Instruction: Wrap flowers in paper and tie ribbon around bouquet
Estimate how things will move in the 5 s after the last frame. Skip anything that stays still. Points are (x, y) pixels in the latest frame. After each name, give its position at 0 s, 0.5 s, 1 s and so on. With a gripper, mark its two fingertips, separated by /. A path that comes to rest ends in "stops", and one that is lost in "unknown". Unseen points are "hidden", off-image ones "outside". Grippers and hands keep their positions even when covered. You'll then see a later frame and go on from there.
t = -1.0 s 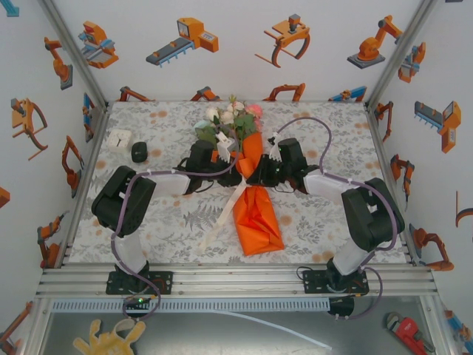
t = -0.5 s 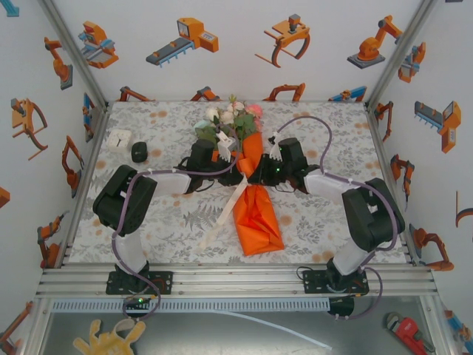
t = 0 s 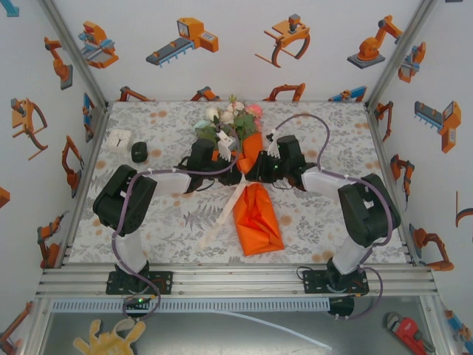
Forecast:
cream ribbon: (228, 207) (230, 205) (231, 204) (231, 205) (232, 203) (235, 194) (231, 192) (231, 190) stops
robot's left gripper: (248, 170)/(248, 170) (246, 170)/(248, 171) (235, 166)/(241, 170) (247, 153)/(256, 161) (250, 168)/(253, 171) (244, 170)/(248, 174) (221, 151)/(230, 155) (172, 188)/(185, 186) (178, 188)/(178, 188) (171, 187)/(171, 187) (167, 187)/(167, 187)
robot's right gripper: (248, 166)/(252, 167) (250, 165)/(250, 165) (259, 164)/(259, 164) (258, 164)/(258, 164) (260, 164)/(260, 164) (269, 164)/(269, 164) (270, 164)/(270, 164) (269, 165)/(269, 165) (279, 164)/(279, 164) (295, 169)/(295, 169) (306, 172)/(306, 172)

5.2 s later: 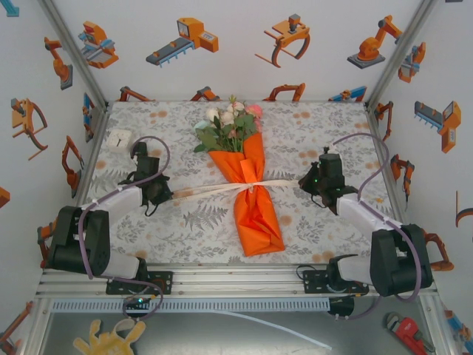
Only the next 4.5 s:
robot's left gripper: (165, 187)/(165, 187) (161, 188)/(161, 188) (163, 189)/(164, 189) (164, 189)/(164, 189) (162, 189)/(162, 189) (157, 190)/(157, 190) (155, 191)/(156, 191) (131, 177)/(148, 168) (110, 202)/(135, 190) (121, 179)/(145, 171)
robot's right gripper: (308, 173)/(308, 173) (320, 178)/(320, 178) (288, 170)/(296, 171) (284, 169)/(295, 170) (287, 166)/(287, 166) (299, 170)/(299, 170) (302, 171)/(302, 172) (320, 153)/(332, 157) (335, 171)/(355, 179) (325, 168)/(350, 173)

